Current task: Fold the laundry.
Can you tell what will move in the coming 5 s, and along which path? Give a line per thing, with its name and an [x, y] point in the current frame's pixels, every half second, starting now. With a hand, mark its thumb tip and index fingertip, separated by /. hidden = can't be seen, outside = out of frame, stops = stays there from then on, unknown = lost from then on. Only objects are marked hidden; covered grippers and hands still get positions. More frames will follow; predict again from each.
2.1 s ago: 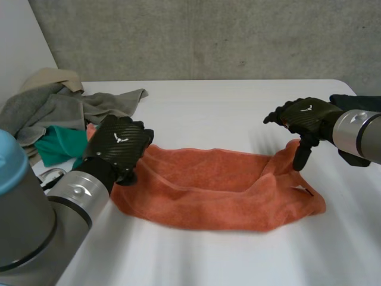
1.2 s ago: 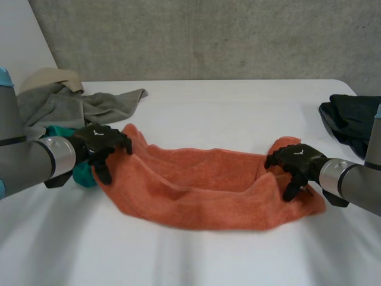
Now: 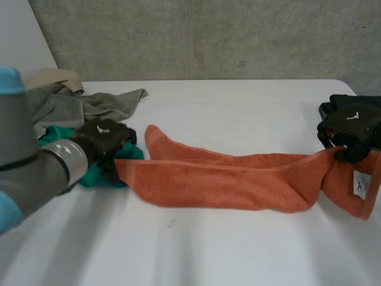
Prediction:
orange towel: [245, 179] [248, 179] [208, 113] [205, 62] [212, 114] [219, 165] [225, 165] [231, 153] stops
left robot hand: [115, 180]/[134, 142] [122, 173]/[132, 154] [57, 62]/[58, 35] outside outside [73, 234]/[90, 213] [93, 188]/[108, 163] [118, 130]/[129, 100] [113, 139]/[125, 101] [108, 148]/[120, 102] [108, 152]/[121, 102]
right robot hand: [338, 156]/[328, 145] [338, 163]/[326, 148] outside outside outside [376, 201]/[357, 188] [353, 170]/[334, 149] [324, 130]/[305, 99] [343, 144]/[323, 117] [362, 158]/[341, 135] [366, 163]/[350, 144]

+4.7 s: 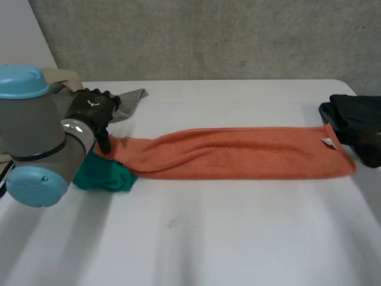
orange towel: [232, 153] [234, 153] [236, 153] [249, 158] [218, 158] [213, 160] [218, 162] [229, 168] [230, 171] [225, 171] [224, 171]
left robot hand: [106, 151]/[118, 102] [109, 153]/[122, 102] [112, 154]/[126, 101] [105, 157]/[119, 102] [111, 154]/[126, 96] [144, 155]/[160, 101] [163, 171]/[179, 122] [149, 177]/[165, 121] [142, 160]/[155, 100] [188, 159]/[202, 103] [202, 185]/[214, 135]
right robot hand: [369, 163]/[348, 142] [365, 162]/[352, 146] [360, 161]/[356, 151] outside [218, 140]/[191, 104] [247, 160]/[228, 118] [273, 180]/[259, 152] [277, 170]/[254, 142] [252, 166]/[226, 125] [253, 163]/[238, 112] [260, 178]/[246, 134]

